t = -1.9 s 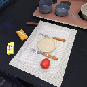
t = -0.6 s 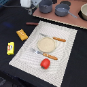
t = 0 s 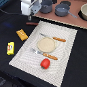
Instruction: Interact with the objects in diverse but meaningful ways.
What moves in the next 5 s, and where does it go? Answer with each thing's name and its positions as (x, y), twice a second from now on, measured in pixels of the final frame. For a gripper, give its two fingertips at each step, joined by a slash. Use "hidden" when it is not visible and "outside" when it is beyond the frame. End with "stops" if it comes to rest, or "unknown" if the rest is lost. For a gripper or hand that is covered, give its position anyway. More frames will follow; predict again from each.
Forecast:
brown sausage: (32, 24) (32, 24) (32, 24) (32, 24) (32, 24) (35, 22) (40, 17) (47, 18) (51, 22) (55, 27) (55, 29)
gripper: (31, 17)/(36, 12) (29, 22)/(34, 16) (29, 25)/(33, 19) (30, 26)/(34, 21) (31, 24)/(33, 22) (33, 23)/(34, 22) (40, 16)/(40, 15) (46, 18)/(47, 17) (51, 23)/(52, 22) (55, 27)/(56, 26) (55, 28)/(56, 26)

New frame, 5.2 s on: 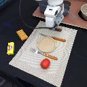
gripper: (54, 28)/(58, 23) (53, 23)/(59, 17) (50, 22)/(58, 15) (48, 24)/(56, 17) (45, 28)/(50, 19) (43, 32)/(44, 22) (40, 38)/(38, 27) (42, 47)/(41, 36) (47, 53)/(45, 42) (49, 56)/(44, 45) (48, 60)/(41, 49)

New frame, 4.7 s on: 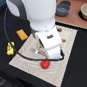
red tomato: (45, 64) (45, 64) (45, 64) (45, 64) (45, 64) (45, 64) (45, 64) (45, 64) (47, 62) (52, 59) (56, 54)
gripper: (49, 57)/(42, 46) (48, 63)/(42, 51) (50, 66)/(43, 55) (49, 68)/(41, 57) (46, 70)/(37, 60) (47, 70)/(38, 60) (49, 70)/(40, 60) (49, 70)/(40, 60) (47, 68)/(42, 62) (51, 68)/(45, 62) (61, 57)/(54, 51)

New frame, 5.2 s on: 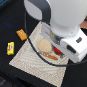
red tomato: (58, 51) (56, 48) (53, 44) (52, 41) (50, 42) (49, 43) (49, 43) (51, 43) (52, 44) stops
gripper: (62, 55)/(55, 49) (60, 52)/(53, 46) (57, 47)/(51, 42) (56, 44)/(49, 39) (54, 45)/(48, 40) (52, 46)/(46, 41) (52, 46)/(45, 40) (56, 45)/(46, 38) (59, 36)/(47, 28) (55, 30)/(43, 23) (50, 29)/(39, 22)

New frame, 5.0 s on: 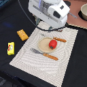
gripper: (50, 29)/(39, 22) (45, 30)/(34, 22) (40, 30)/(30, 22) (35, 33)/(32, 22) (30, 34)/(33, 24) (25, 34)/(28, 24) (21, 32)/(25, 23) (16, 31)/(24, 23) (14, 30)/(25, 25) (15, 30)/(26, 26) (18, 32)/(28, 28)

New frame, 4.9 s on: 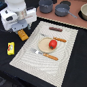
golden rectangular pastry: (23, 35) (23, 35) (23, 35) (23, 35) (23, 35) (25, 28) (34, 14) (38, 14) (38, 16) (38, 19) (38, 22)
gripper: (17, 31)/(28, 27) (19, 34)/(29, 30) (19, 35)/(29, 30) (19, 36)/(29, 32) (20, 36)/(26, 33) (21, 30)/(27, 27) (31, 15)/(36, 12) (36, 13)/(41, 10) (36, 17)/(41, 14) (36, 19)/(40, 16) (36, 22)/(40, 19)

